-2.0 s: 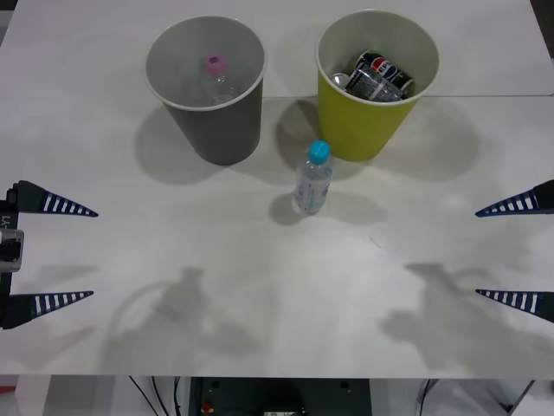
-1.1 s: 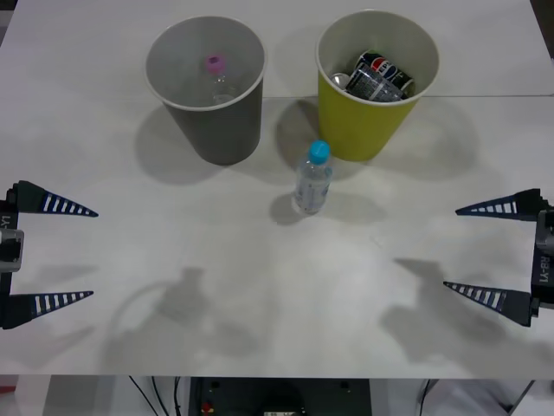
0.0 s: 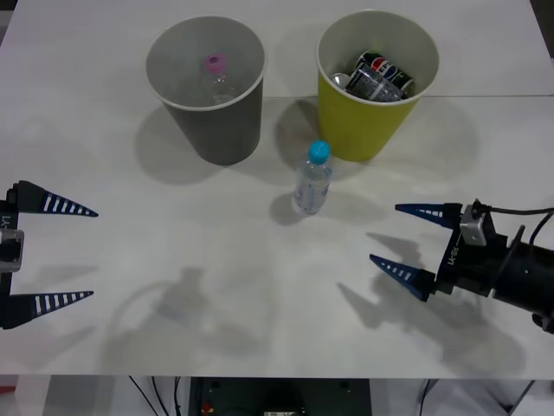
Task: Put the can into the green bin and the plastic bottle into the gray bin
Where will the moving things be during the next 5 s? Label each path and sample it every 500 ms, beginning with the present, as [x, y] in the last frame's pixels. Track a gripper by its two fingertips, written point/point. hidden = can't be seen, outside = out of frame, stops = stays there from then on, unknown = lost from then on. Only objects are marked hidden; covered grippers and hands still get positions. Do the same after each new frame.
clear plastic bottle with blue cap: [313, 179] [313, 179] [313, 179] [315, 179] [315, 178] [314, 178] [320, 179] [330, 179] [338, 164] [331, 116] [300, 71]
robot's right gripper: [372, 254]/[395, 209] [341, 238]/[367, 195] [322, 219]/[350, 178] [297, 201]/[329, 162] [286, 195]/[317, 157] [298, 180]/[306, 171] [305, 180]/[308, 175] [313, 188]/[317, 183] [318, 176]/[322, 171] [314, 135]/[319, 130] [286, 79]/[290, 74]

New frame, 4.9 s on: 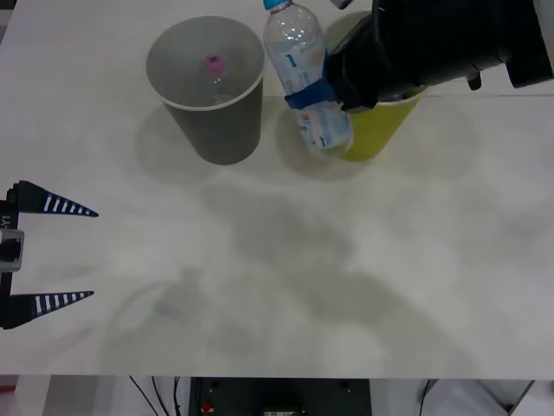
clear plastic bottle with blue cap: [306, 76] [261, 35] [212, 21] [197, 47] [188, 63] stops
robot's right gripper: [291, 88]/[296, 83] [243, 37]/[248, 32] [189, 15]/[195, 10] [161, 21]/[185, 3] [180, 23]/outside [271, 46]/[300, 5] [349, 113]/[364, 57] [398, 178]/[399, 111] [433, 234]/[428, 161] [457, 276]/[451, 199] [465, 293]/[458, 215]

